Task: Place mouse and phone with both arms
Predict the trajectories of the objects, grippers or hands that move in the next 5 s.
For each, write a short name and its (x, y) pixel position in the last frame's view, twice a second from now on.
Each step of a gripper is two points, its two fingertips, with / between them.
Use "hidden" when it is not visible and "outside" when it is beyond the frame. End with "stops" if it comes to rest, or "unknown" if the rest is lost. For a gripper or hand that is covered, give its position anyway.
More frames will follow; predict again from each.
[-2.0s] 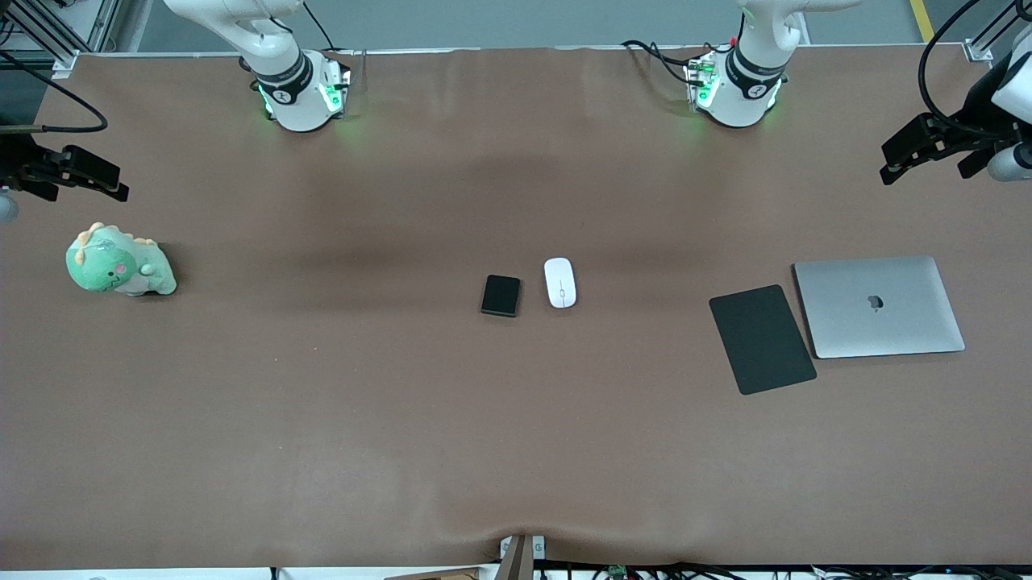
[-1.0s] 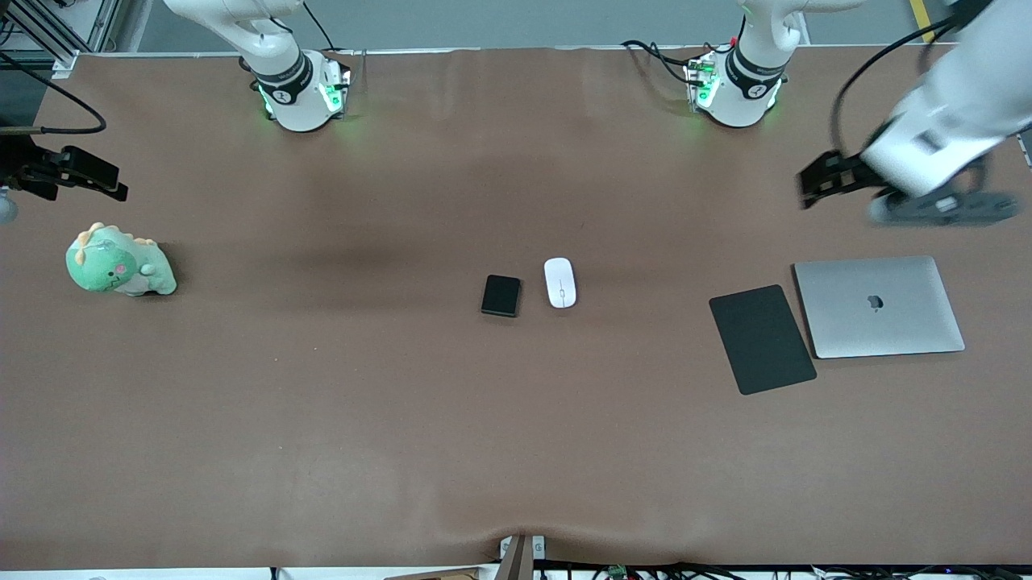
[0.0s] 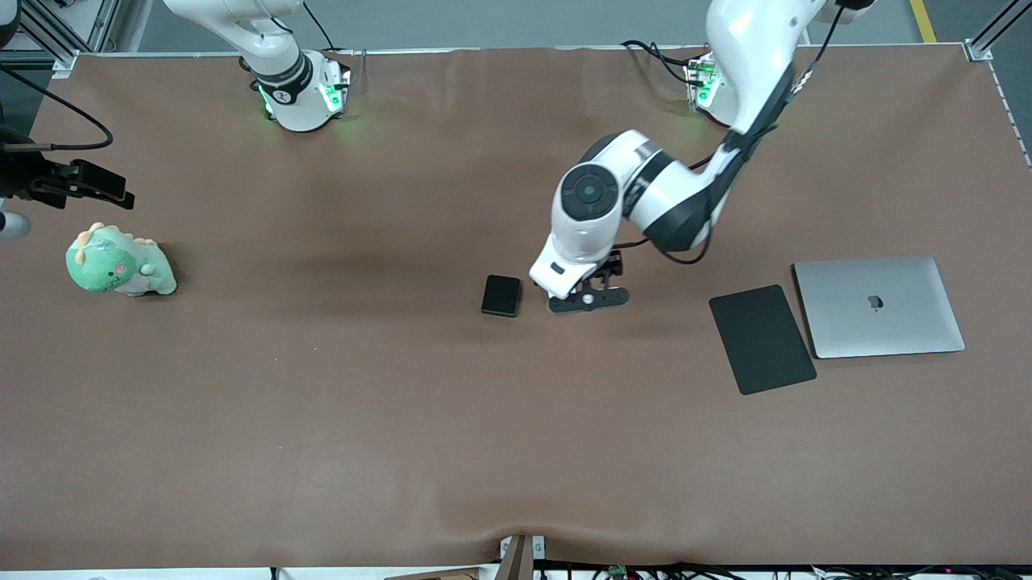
white computer mouse: hidden hidden hidden hidden hidden hidden hidden hidden (792, 348) (814, 344) (823, 335)
robot's left gripper: (552, 284)/(599, 278) (536, 285)/(578, 279) (540, 285)/(581, 280) (542, 284)/(581, 279) (544, 283)/(581, 278) (551, 285)/(578, 282) (554, 297)/(580, 295) (638, 336)/(669, 334) (767, 358)/(800, 358) (802, 353)/(834, 351) (815, 347)/(846, 343)
robot's right gripper: (68, 202)/(131, 203) (92, 216)/(152, 216) (128, 231)/(186, 228) (172, 253)/(226, 249) (227, 259)/(279, 257) (254, 264)/(304, 261) (300, 268)/(349, 267) (355, 275)/(402, 276) (400, 279)/(444, 282) (419, 280)/(462, 286) (458, 285)/(500, 291)

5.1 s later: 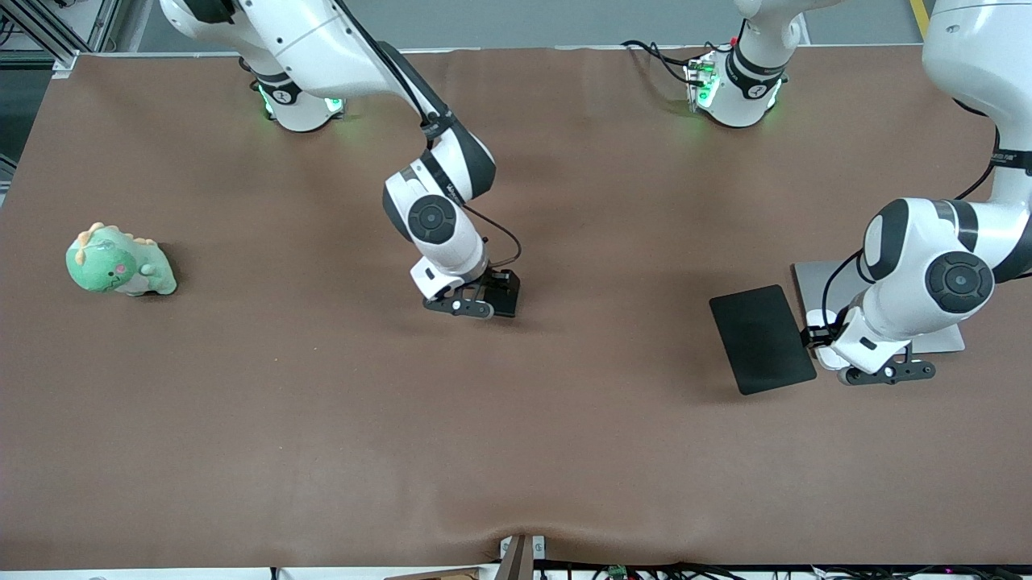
white computer mouse: (824, 333) (810, 331) (796, 329) (783, 329) (774, 334) (765, 340) stops
small black phone: (501, 295) (501, 295) (501, 295) (485, 297) (443, 304) (401, 310) (358, 302) (323, 293) (291, 287) (264, 284) (251, 282)
robot's left gripper: (812, 345)/(843, 341) (799, 337)/(829, 334) (784, 330)/(814, 329) (764, 338)/(792, 337) (751, 343)/(778, 342) (751, 354)/(794, 352) (827, 365)/(881, 357) (903, 301)/(968, 288) (911, 236)/(981, 224) (873, 216)/(944, 207) (891, 208)/(960, 197)
robot's right gripper: (465, 284)/(506, 290) (479, 286)/(518, 292) (486, 289)/(525, 294) (480, 292)/(513, 295) (451, 299)/(485, 306) (395, 304)/(430, 313) (341, 291)/(376, 299) (306, 283)/(341, 288) (275, 280)/(308, 283) (247, 279)/(279, 280) (231, 279)/(263, 280)

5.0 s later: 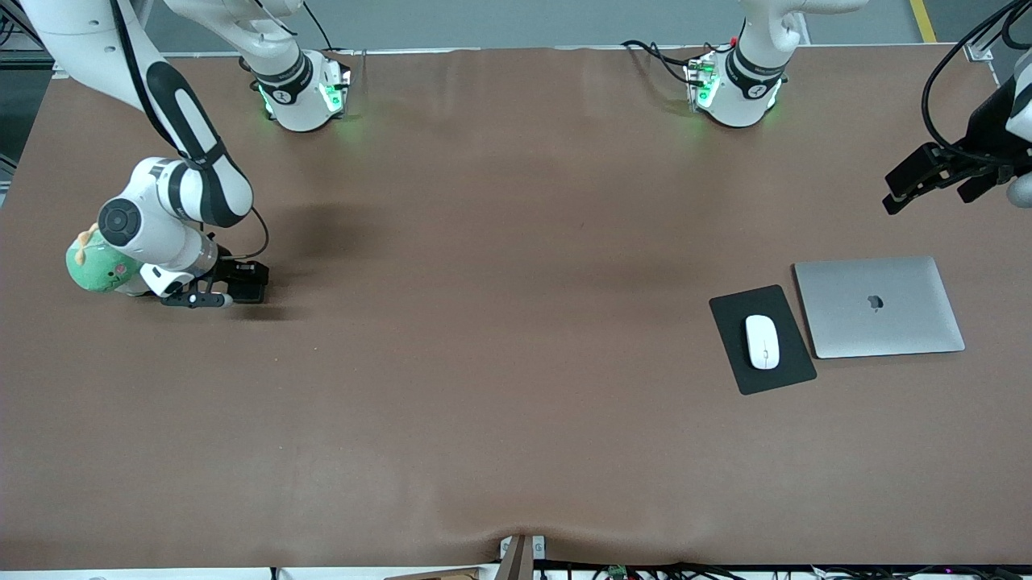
robot's left gripper: (890, 209)/(959, 198) (878, 232)/(945, 221) (866, 252)/(932, 242) (866, 252)/(932, 242) (861, 253)/(927, 244) (861, 254)/(928, 245) (861, 254)/(928, 244) (857, 258)/(923, 248) (858, 258)/(924, 248) (860, 256)/(926, 246) (862, 241)/(931, 237)
robot's right gripper: (231, 279)/(263, 280) (231, 278)/(266, 279) (201, 287)/(241, 288) (171, 307)/(216, 306) (135, 310)/(185, 306) (83, 308)/(141, 303) (62, 260)/(123, 254) (32, 199)/(96, 194) (48, 165)/(110, 164) (56, 159)/(117, 159) (54, 162)/(120, 163)

